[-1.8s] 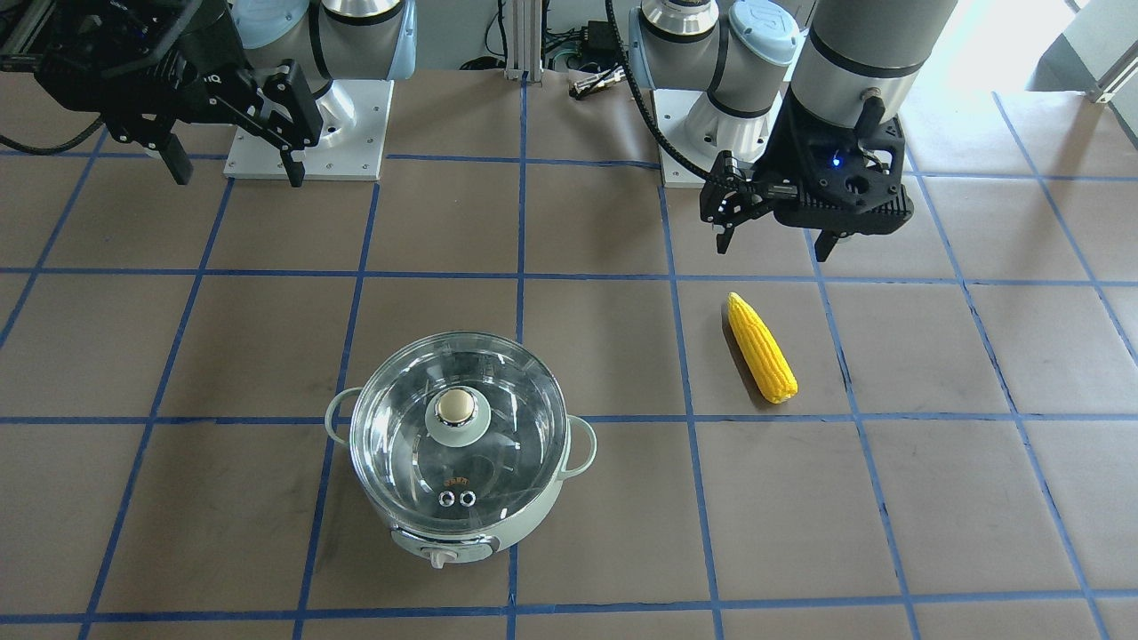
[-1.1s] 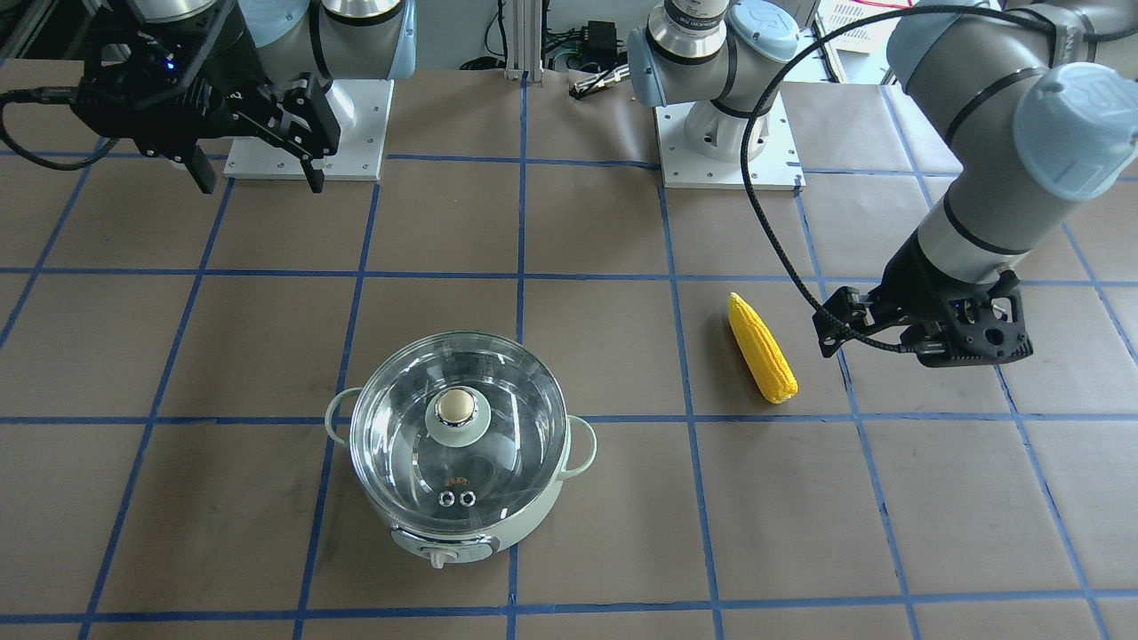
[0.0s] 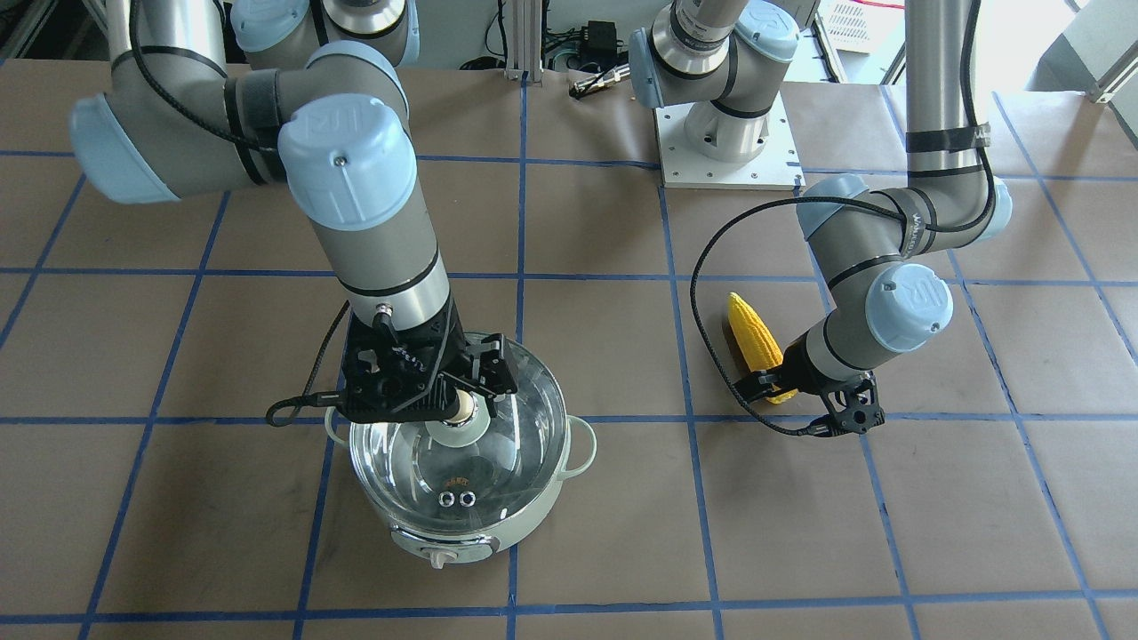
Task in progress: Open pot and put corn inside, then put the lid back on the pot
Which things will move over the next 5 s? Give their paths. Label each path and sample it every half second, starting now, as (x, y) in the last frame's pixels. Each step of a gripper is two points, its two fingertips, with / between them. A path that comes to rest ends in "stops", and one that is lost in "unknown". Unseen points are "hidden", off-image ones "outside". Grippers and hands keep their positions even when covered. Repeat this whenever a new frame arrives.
glass pot lid: (459, 427) (459, 427) (459, 427) (459, 427) (459, 427) (456, 426) (447, 415) (379, 305) (310, 255) (250, 220) (247, 221)
yellow corn cob: (761, 348) (759, 348) (757, 348) (766, 343) (801, 325) (822, 316) (833, 310) (790, 320) (671, 354) (546, 392) (472, 433)
robot's left gripper: (796, 386)/(743, 399) (790, 373)/(738, 388) (780, 371)/(743, 383) (774, 370)/(753, 377) (812, 349)/(790, 356) (858, 342)/(832, 347) (852, 344)/(824, 348) (815, 355)/(782, 355) (702, 357)/(667, 354) (574, 408)/(541, 406) (504, 455)/(472, 454)
robot's right gripper: (489, 411)/(404, 415) (496, 441)/(417, 445) (477, 444)/(437, 445) (476, 443)/(440, 445) (489, 430)/(425, 432) (483, 421)/(432, 421) (473, 412)/(428, 412) (406, 286)/(355, 288) (297, 207)/(244, 209) (273, 198)/(220, 201) (270, 198)/(217, 200)

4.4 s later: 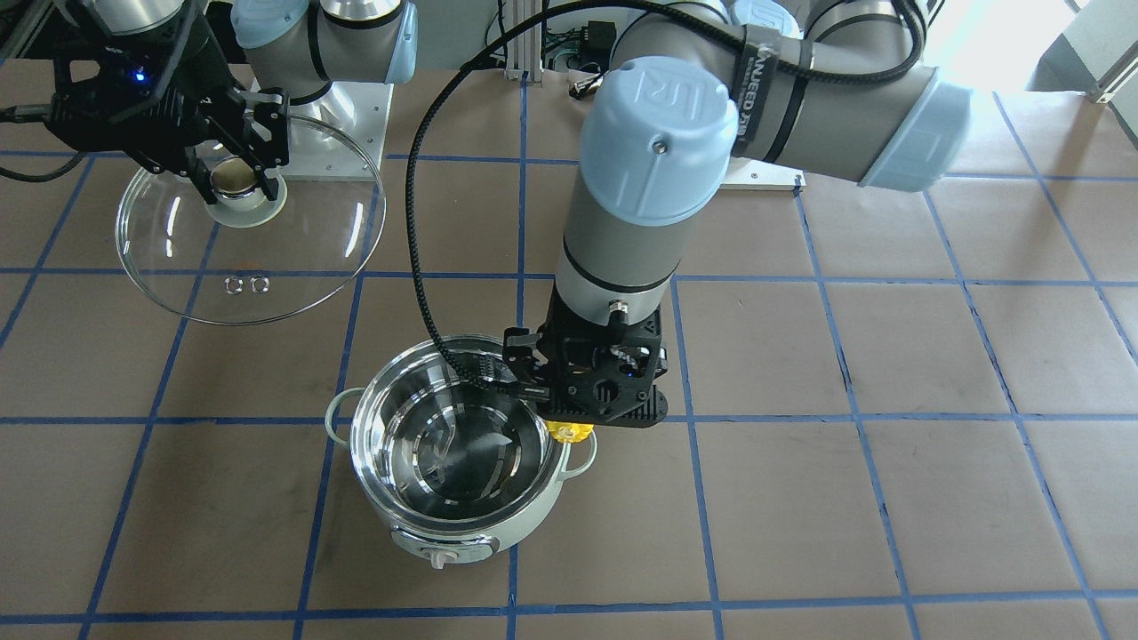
glass pot lid: (251, 220) (247, 220) (247, 221) (247, 222) (249, 222) (249, 226) (263, 259) (380, 373) (431, 405) (465, 422) (460, 424)
yellow corn cob: (558, 386) (473, 432) (466, 440) (460, 448) (458, 451) (478, 447) (477, 451) (480, 445) stops
robot's left gripper: (591, 403)/(557, 401) (510, 452)/(477, 451) (479, 461)/(447, 460) (468, 468)/(437, 467) (454, 465)/(408, 462) (463, 462)/(399, 457) (531, 449)/(442, 443) (714, 392)/(621, 396) (826, 292)/(736, 303) (807, 237)/(721, 241) (805, 236)/(719, 240)
robot's right gripper: (274, 199)/(221, 201) (270, 198)/(217, 200) (270, 198)/(216, 201) (271, 199)/(217, 201) (273, 199)/(219, 202) (273, 201)/(220, 204) (277, 239)/(224, 242) (387, 359)/(338, 359) (487, 408)/(442, 406) stops

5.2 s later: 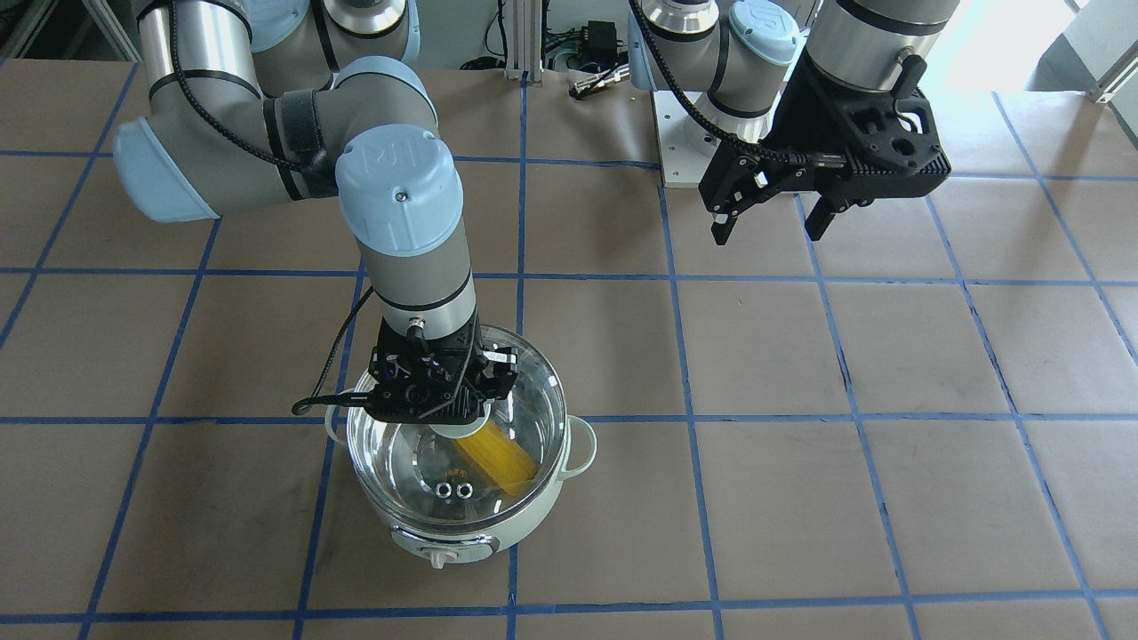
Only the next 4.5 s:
robot's right gripper: (479, 413)/(436, 412) (473, 418)/(430, 416) (475, 421)/(432, 419) (477, 423)/(434, 421) (477, 423)/(434, 422) (477, 425)/(434, 423) (479, 427)/(434, 425) (493, 416)/(410, 412) (462, 276)/(372, 272) (375, 198)/(278, 193)

